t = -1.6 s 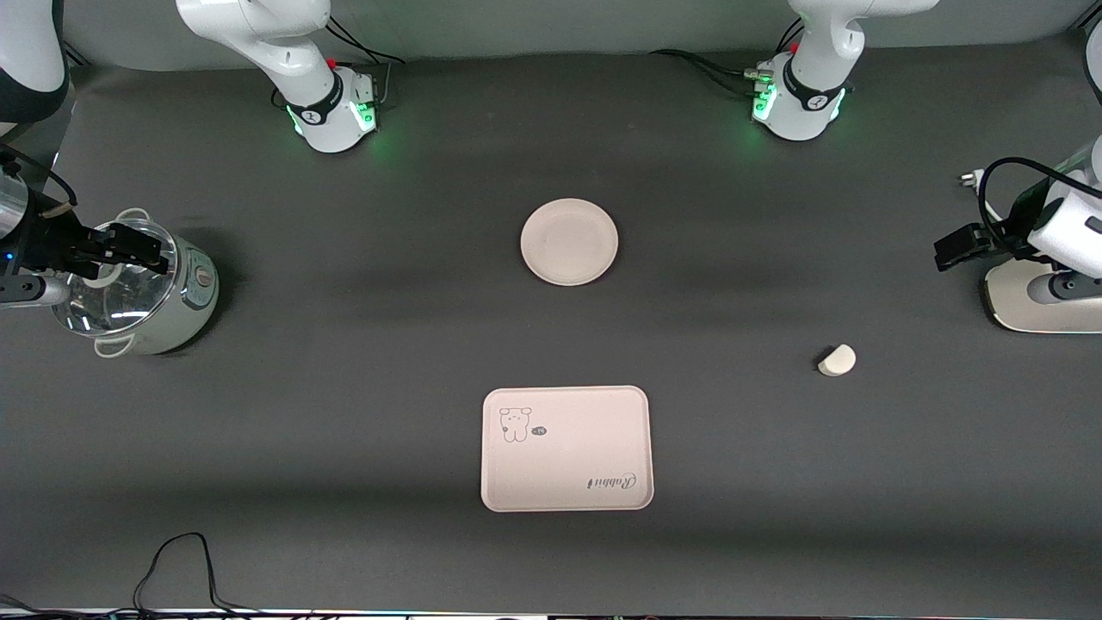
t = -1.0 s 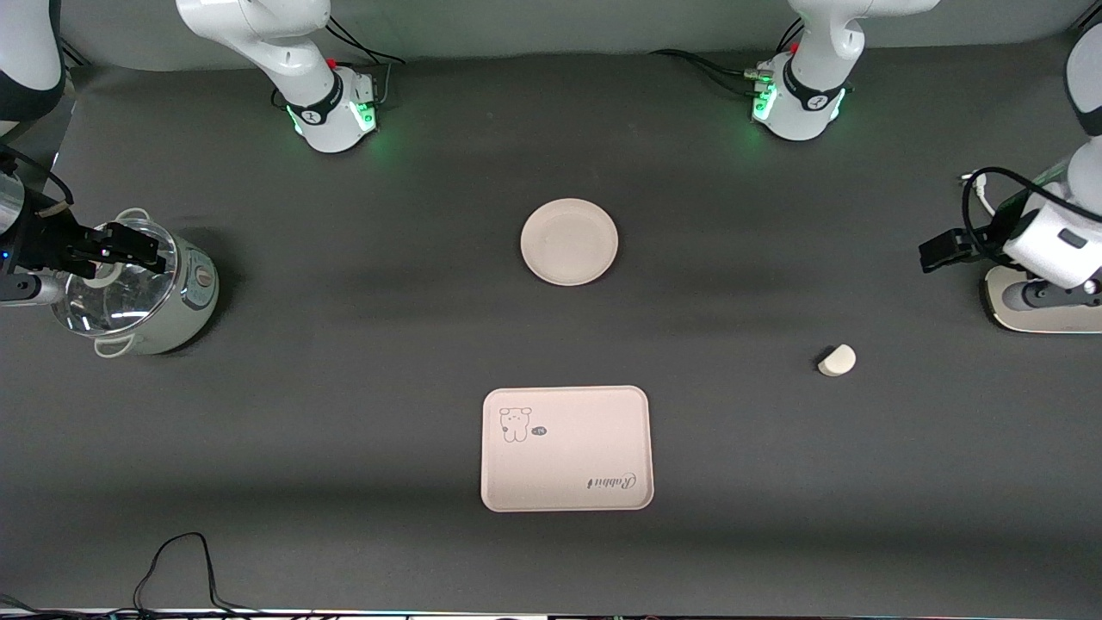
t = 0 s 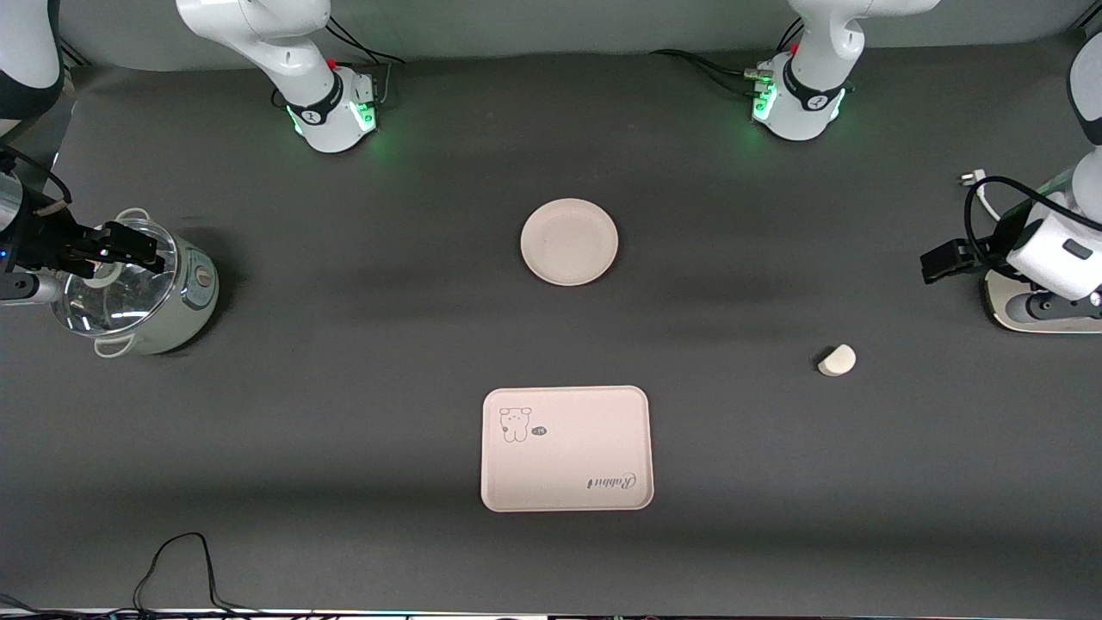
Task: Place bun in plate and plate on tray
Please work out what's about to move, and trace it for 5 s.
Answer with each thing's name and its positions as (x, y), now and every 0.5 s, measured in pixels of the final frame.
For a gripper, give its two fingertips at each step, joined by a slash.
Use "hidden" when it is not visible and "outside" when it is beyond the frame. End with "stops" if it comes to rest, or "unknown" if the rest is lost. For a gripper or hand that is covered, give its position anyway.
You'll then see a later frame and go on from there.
white bun: (837, 360) (837, 360) (837, 360) (837, 360) (837, 360) (837, 360) (870, 338) (913, 311) (956, 283) (848, 259) (706, 239)
robot's left gripper: (929, 277)/(1000, 269) (926, 303)/(994, 294) (876, 356)/(933, 350) (849, 369)/(900, 363) (833, 369)/(880, 362) (823, 369)/(863, 361) (831, 366)/(846, 363) (887, 357)/(905, 354) (952, 298)/(976, 294) (882, 262)/(907, 257) (676, 245)/(697, 237)

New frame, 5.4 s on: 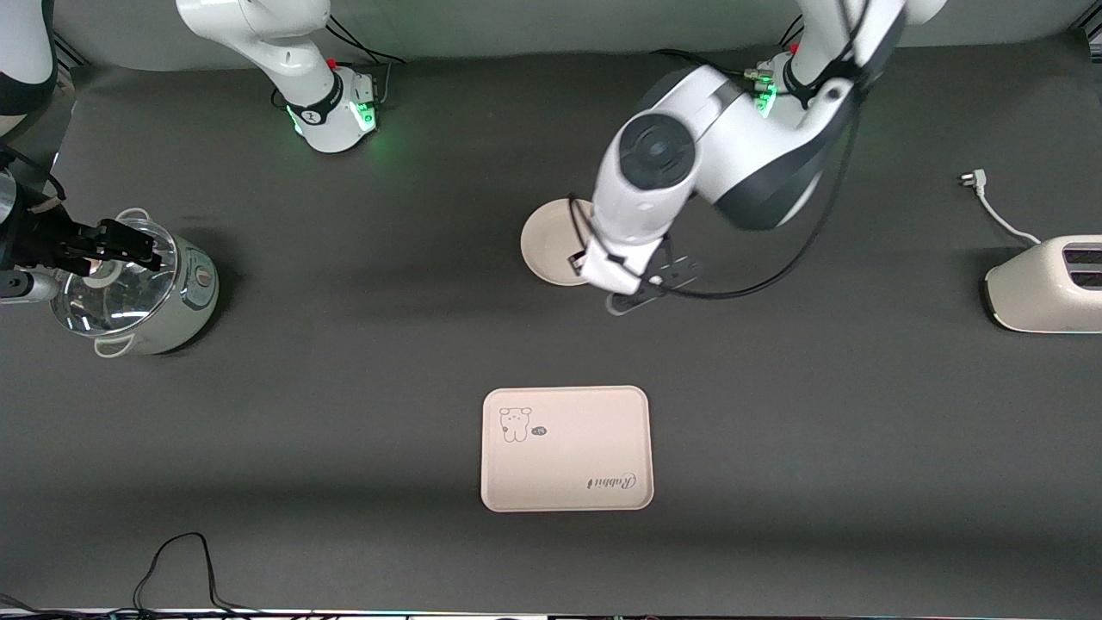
robot's left gripper: (599, 268)/(617, 260) (564, 261)/(579, 254) (562, 245)/(577, 240) (554, 247)/(588, 233) (576, 253)/(620, 231) (688, 256)/(746, 235) (870, 297)/(935, 284) (921, 288)/(991, 277) (918, 283)/(988, 275) (931, 283)/(1000, 276) (925, 284)/(991, 277)
robot's right gripper: (92, 270)/(156, 265) (93, 269)/(157, 265) (93, 270)/(157, 265) (93, 270)/(157, 265) (93, 270)/(157, 265) (134, 270)/(198, 260) (261, 230)/(323, 222) (421, 172)/(483, 165) (488, 152)/(546, 145) (476, 170)/(530, 164) (476, 212)/(523, 207)

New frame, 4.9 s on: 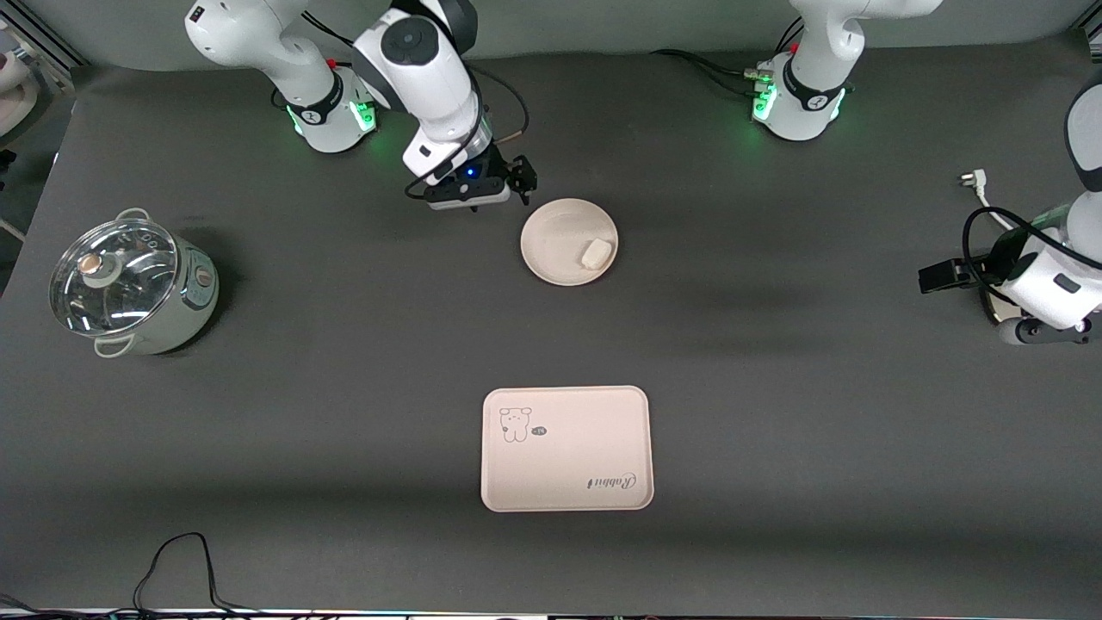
white bun: (594, 255) (594, 255) (594, 255) (594, 257) (593, 260) (592, 264) (591, 274) (599, 287) (604, 358) (602, 451) (601, 463)
round beige plate: (570, 241) (570, 241) (570, 241) (569, 243) (568, 246) (567, 249) (567, 255) (572, 266) (576, 332) (577, 419) (577, 435)
robot's right gripper: (476, 208)/(524, 202) (485, 240)/(527, 234) (492, 253)/(532, 248) (494, 252)/(534, 247) (509, 254)/(528, 252) (518, 254)/(522, 254) (519, 257)/(521, 256) (517, 250)/(519, 250) (512, 338)/(514, 338) (518, 416)/(520, 417) (525, 431)/(527, 431)

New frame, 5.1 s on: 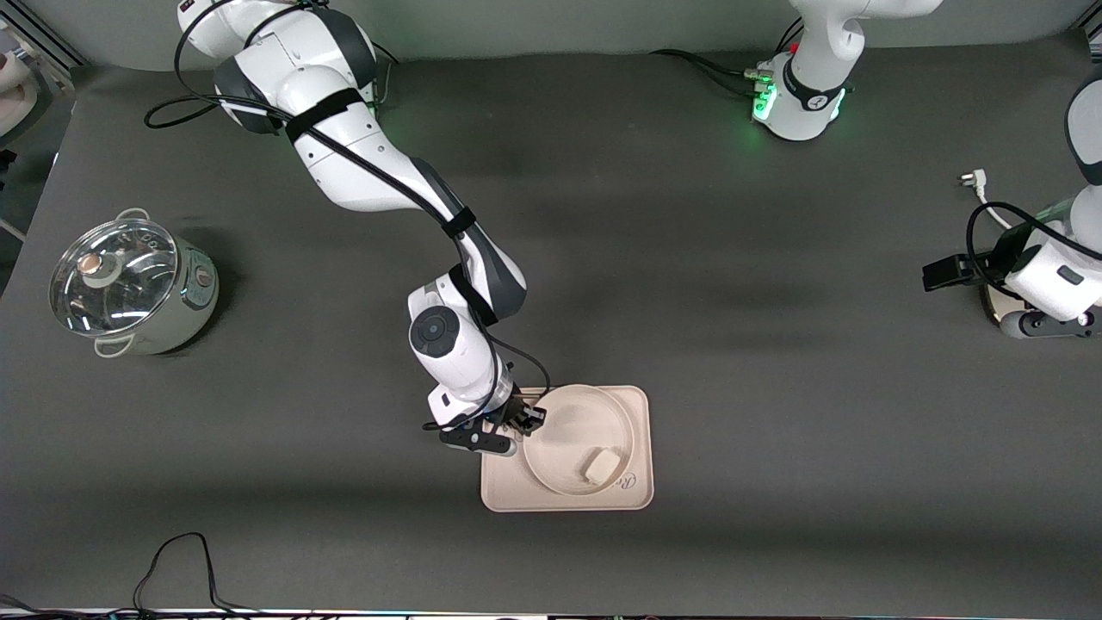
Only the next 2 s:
robot's right gripper: (525, 431)/(527, 431) (513, 434)/(539, 438) (472, 401)/(523, 409) (280, 321)/(339, 321) (142, 277)/(204, 270)

